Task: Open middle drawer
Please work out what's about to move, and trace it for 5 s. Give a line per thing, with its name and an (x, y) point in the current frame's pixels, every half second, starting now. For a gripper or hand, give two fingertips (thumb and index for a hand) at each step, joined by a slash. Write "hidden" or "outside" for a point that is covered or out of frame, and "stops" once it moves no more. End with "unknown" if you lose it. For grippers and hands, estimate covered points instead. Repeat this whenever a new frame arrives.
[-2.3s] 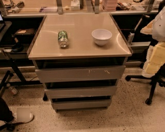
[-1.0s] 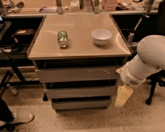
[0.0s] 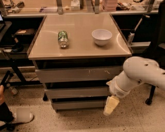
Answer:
robot gripper: (106, 83)/(106, 114) (102, 86)/(100, 115) (97, 89)/(95, 115) (95, 87)/(91, 111) (95, 84)/(89, 105) (94, 83)/(89, 104) (94, 84)/(89, 104) (94, 85)/(88, 104) (94, 86)/(88, 105) (94, 86)/(88, 106) (95, 87)/(89, 107)
human hand: (2, 86)/(0, 88) outside outside outside (1, 83)/(0, 86) (5, 85)/(0, 87) (6, 89)/(0, 91) (7, 93)/(0, 94) outside outside outside

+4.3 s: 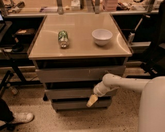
grey wooden drawer: (80, 80) (80, 81) (81, 83) (81, 85) (81, 86) (81, 87) (81, 89) (81, 92) (81, 94) stops
robot gripper: (94, 86)/(88, 106) (94, 87)/(89, 107) (95, 89)/(89, 109) (96, 91)/(90, 111) (96, 94)/(91, 114) (96, 95)/(92, 116) (98, 97)/(94, 119) (102, 100)/(98, 124) (107, 106)/(103, 131) (108, 106)/(104, 131) (106, 104)/(103, 131)

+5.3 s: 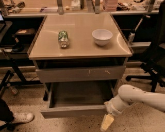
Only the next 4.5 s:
grey wooden drawer: (81, 94) (81, 94) (81, 94) (81, 95) (81, 95) (81, 97) (81, 98) (82, 99) (82, 101) (82, 105)
robot gripper: (104, 103)/(102, 130) (100, 103)/(99, 128) (100, 103)/(99, 129) (100, 104)/(99, 130) (100, 105)/(99, 131) (103, 107)/(101, 131) (104, 109)/(102, 131) (105, 110)/(104, 131) (108, 113)/(108, 131) (112, 118)/(112, 131)

